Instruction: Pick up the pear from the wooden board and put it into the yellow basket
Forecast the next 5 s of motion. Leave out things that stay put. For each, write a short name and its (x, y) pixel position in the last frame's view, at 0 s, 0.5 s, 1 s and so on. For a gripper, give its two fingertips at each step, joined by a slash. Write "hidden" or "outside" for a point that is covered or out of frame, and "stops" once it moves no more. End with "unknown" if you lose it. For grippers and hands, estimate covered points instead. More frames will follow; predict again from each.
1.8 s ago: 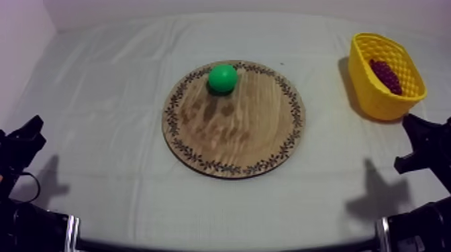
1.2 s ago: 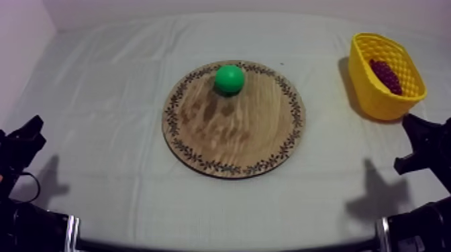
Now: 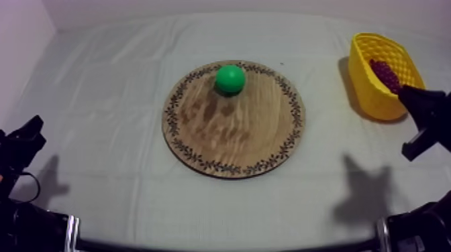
robot's right gripper: (402, 94)/(403, 93) (374, 44)/(374, 44) (322, 15)/(323, 15) (266, 4)/(267, 4) (244, 4)/(245, 4) (235, 18)/(240, 16) (217, 33)/(267, 13) (220, 51)/(268, 32) (216, 64)/(261, 46) (210, 76)/(250, 58) (216, 84)/(250, 68)

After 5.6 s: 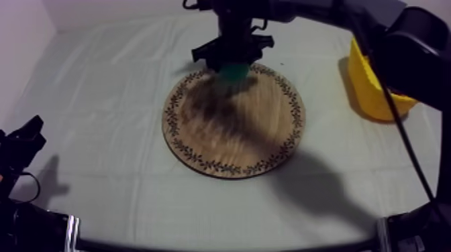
green round pear: (233, 70) (285, 31) (355, 19) (399, 42) (397, 71) (387, 89) (381, 90) (377, 92) stops
robot's right gripper: (219, 72)/(247, 59) (262, 33)/(293, 22) (336, 18)/(366, 12) (385, 40)/(413, 37) (377, 68)/(405, 65) (375, 59)/(409, 57) (385, 40)/(420, 37) (403, 69)/(435, 62) (409, 115)/(431, 109) (411, 127)/(412, 127) (408, 126)/(408, 126)

